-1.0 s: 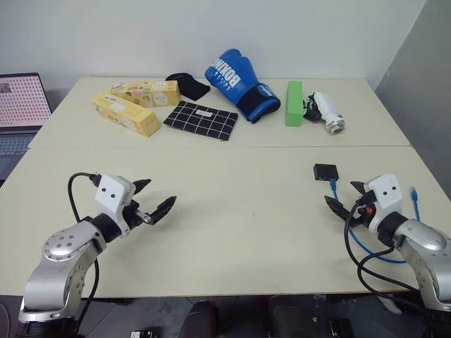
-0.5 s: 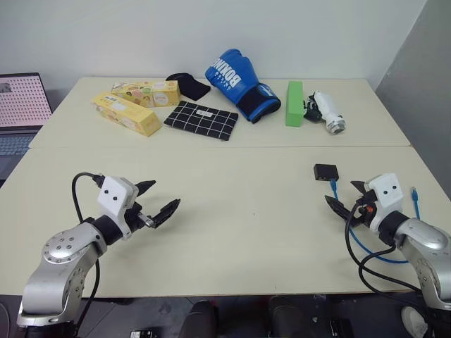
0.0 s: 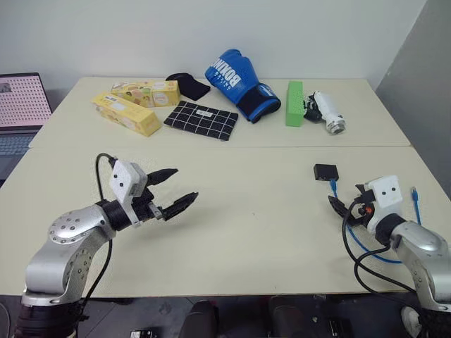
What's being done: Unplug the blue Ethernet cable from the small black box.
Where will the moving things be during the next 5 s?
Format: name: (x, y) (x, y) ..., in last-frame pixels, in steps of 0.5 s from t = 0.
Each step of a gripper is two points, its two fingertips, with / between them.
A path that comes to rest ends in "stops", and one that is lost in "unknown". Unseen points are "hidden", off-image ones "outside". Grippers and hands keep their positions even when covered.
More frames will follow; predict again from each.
small black box: (326, 173) (326, 173) (320, 173) (287, 180) (240, 188) (224, 197) (222, 199) (234, 202) (235, 201) (234, 203) (235, 206)
blue Ethernet cable: (381, 231) (381, 231) (380, 231) (363, 222) (336, 205) (327, 203) (324, 204) (331, 209) (333, 208) (333, 209) (333, 211)
left gripper: (178, 170)/(199, 193) (218, 181)/(228, 212) (219, 183)/(229, 213) (219, 186)/(229, 211) (222, 188)/(231, 205) (227, 194)/(231, 201) (225, 198)/(228, 202) (236, 201)/(237, 204) (237, 200)/(238, 204) (236, 202)/(237, 206) (236, 204)/(237, 209)
right gripper: (328, 196)/(355, 185) (319, 191)/(344, 185) (327, 186)/(335, 183) (300, 185)/(303, 182) (260, 183)/(259, 177) (245, 189)/(243, 181) (243, 197)/(242, 186) (247, 204)/(251, 176) (242, 206)/(247, 187) (242, 203)/(246, 191) (248, 202)/(248, 197)

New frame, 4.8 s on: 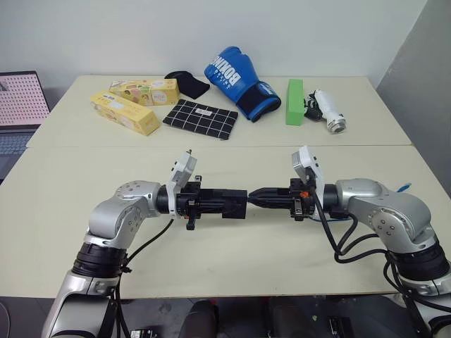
small black box: (235, 204) (235, 209) (235, 211) (232, 211) (232, 211) (232, 211) (232, 211) (227, 210) (219, 208) (216, 201) (166, 161)
blue Ethernet cable: (333, 211) (333, 213) (333, 214) (332, 213) (331, 211) (330, 209) (330, 210) (338, 207) (350, 202) stops
left gripper: (236, 203)/(237, 207) (236, 207)/(237, 211) (236, 209)/(237, 213) (234, 209)/(235, 213) (234, 208)/(234, 213) (234, 208)/(235, 213) (234, 208)/(235, 213) (230, 207)/(231, 211) (223, 205)/(225, 209) (219, 197)/(222, 201) (170, 157)/(175, 161)
right gripper: (247, 200)/(248, 195) (248, 205)/(249, 200) (248, 208)/(249, 202) (251, 206)/(254, 195) (249, 209)/(253, 195) (245, 212)/(248, 199) (245, 210)/(248, 202) (261, 193)/(264, 189) (283, 169)/(287, 166) (286, 170)/(294, 164) (256, 177)/(266, 153)

